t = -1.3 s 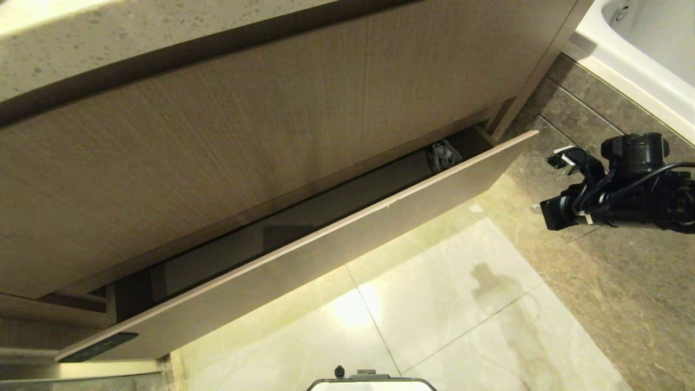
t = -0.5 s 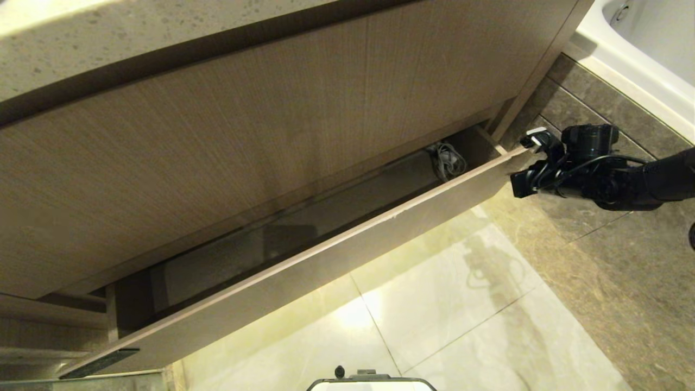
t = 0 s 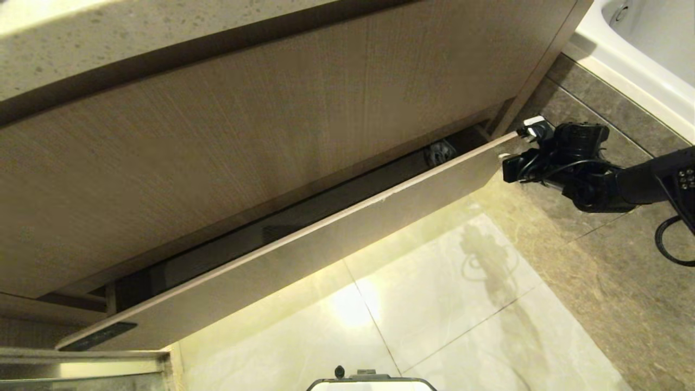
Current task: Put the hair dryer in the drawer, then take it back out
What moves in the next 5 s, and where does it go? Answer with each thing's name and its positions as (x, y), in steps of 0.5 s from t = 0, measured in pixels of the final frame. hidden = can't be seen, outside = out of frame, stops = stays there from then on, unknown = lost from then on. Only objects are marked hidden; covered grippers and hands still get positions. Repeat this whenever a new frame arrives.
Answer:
wooden vanity drawer: (302, 232) (298, 225) (295, 218) (291, 212) stops
robot's right gripper: (510, 157) (511, 160) (510, 159) (513, 169) (562, 207) (673, 316) outside outside outside outside outside

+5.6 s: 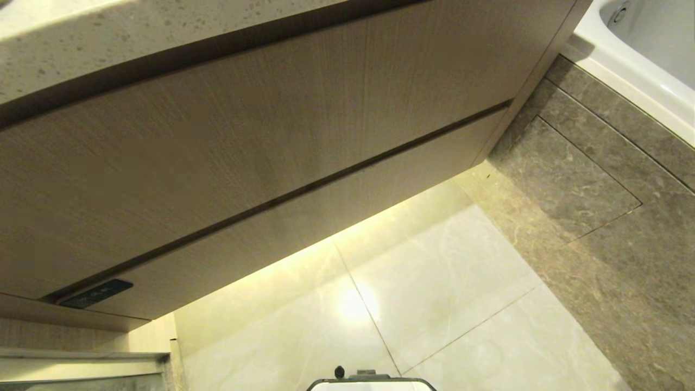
wooden vanity drawer: (291, 212) (267, 219) (235, 235) (255, 229) (294, 214) (354, 207) (424, 211) stops
robot's right gripper: outside outside outside outside outside outside outside outside outside outside (555, 280)

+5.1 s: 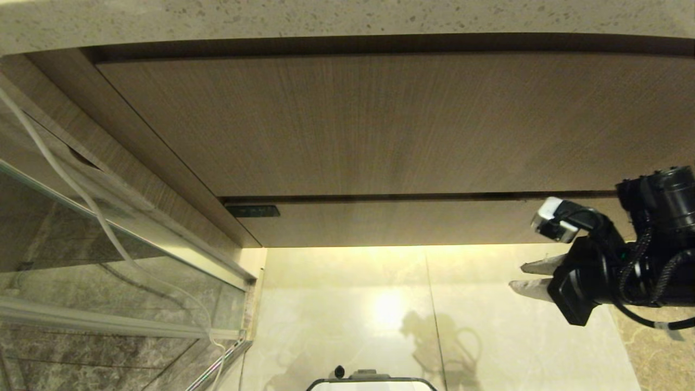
robot's right gripper: (530, 279) (521, 296) (522, 265) (522, 237) (521, 232) (516, 224) (512, 219) (512, 216) (517, 227) (527, 240) (529, 241)

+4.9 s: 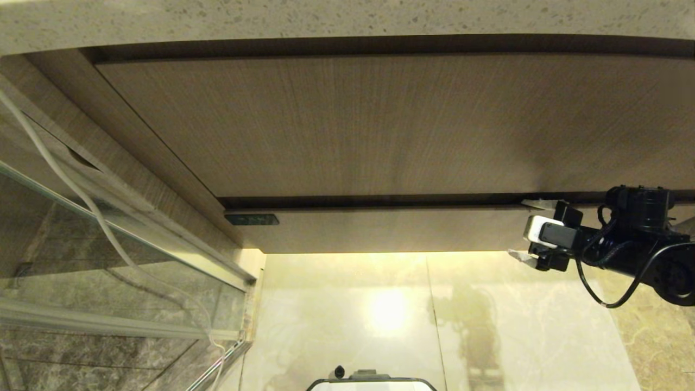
wooden vanity drawer: (425, 216) (425, 217) (431, 233) (437, 244) (438, 246) (438, 246) (441, 254) (446, 264) (453, 280) (456, 291) (456, 291)
white hair dryer with cord: hidden hidden (584, 202) (591, 212) (593, 214) (593, 214) (597, 223) (602, 235) (610, 251) (616, 264) (616, 264)
robot's right gripper: (529, 240) (531, 245) (539, 257) (541, 263) (563, 272) (578, 269) (602, 279) (660, 270) outside (681, 239) (662, 251)

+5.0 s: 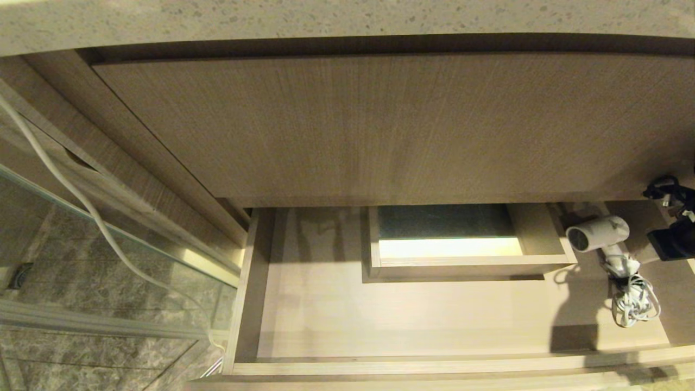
robot's right gripper: (662, 251) (639, 252) (632, 261) (647, 268) (675, 273) (672, 268) (662, 270) (646, 265) (631, 264) (626, 268) (622, 272)

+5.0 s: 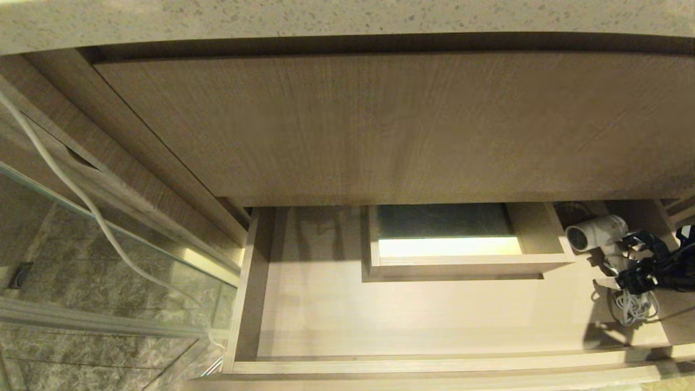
white hair dryer with cord: (616, 264) (616, 264) (619, 259) (623, 256) (631, 262) (645, 271) (661, 271) (682, 263) (693, 244) (694, 214) hidden
robot's right gripper: (622, 272) (618, 271) (622, 263) (633, 254) (643, 263) (664, 270) (688, 272) outside outside outside outside

